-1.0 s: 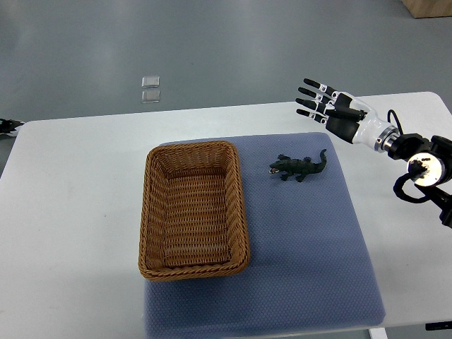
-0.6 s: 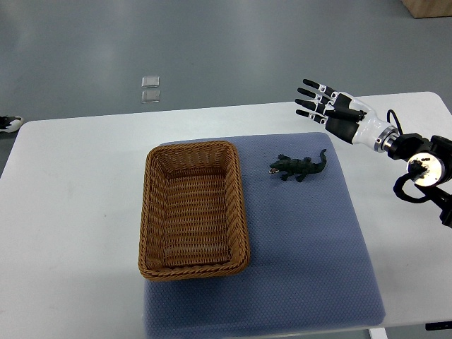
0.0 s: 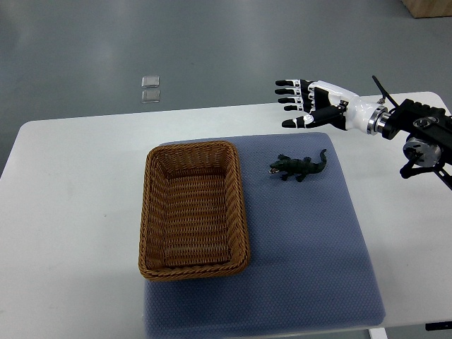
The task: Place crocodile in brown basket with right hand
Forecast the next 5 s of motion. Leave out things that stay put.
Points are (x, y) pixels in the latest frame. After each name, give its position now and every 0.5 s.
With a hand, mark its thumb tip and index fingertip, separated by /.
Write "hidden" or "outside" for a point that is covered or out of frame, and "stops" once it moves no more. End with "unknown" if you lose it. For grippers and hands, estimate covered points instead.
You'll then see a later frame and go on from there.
dark green toy crocodile: (299, 166) (299, 166) (299, 166) (299, 166) (299, 166) (299, 165) (299, 165) (299, 164) (295, 155) (275, 131) (204, 158)
white and black robot hand: (283, 124)/(276, 83) (281, 139)/(258, 93) (278, 141)/(251, 95) (301, 162)/(259, 135) (313, 173)/(267, 154) (315, 175)/(272, 157) (314, 174)/(274, 158) (313, 173)/(276, 158) (309, 165)/(273, 149) (291, 141)/(256, 117) (224, 165)/(178, 153)

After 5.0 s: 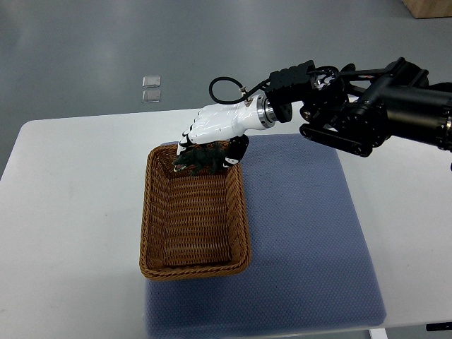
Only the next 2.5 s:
dark green toy crocodile: (204, 158) (188, 188) (205, 220) stops
white and black robot hand: (225, 165)/(178, 153) (207, 193)/(158, 185) (209, 190)/(160, 179) (216, 153)/(180, 113) (267, 122)/(261, 81) (312, 123)/(295, 89)

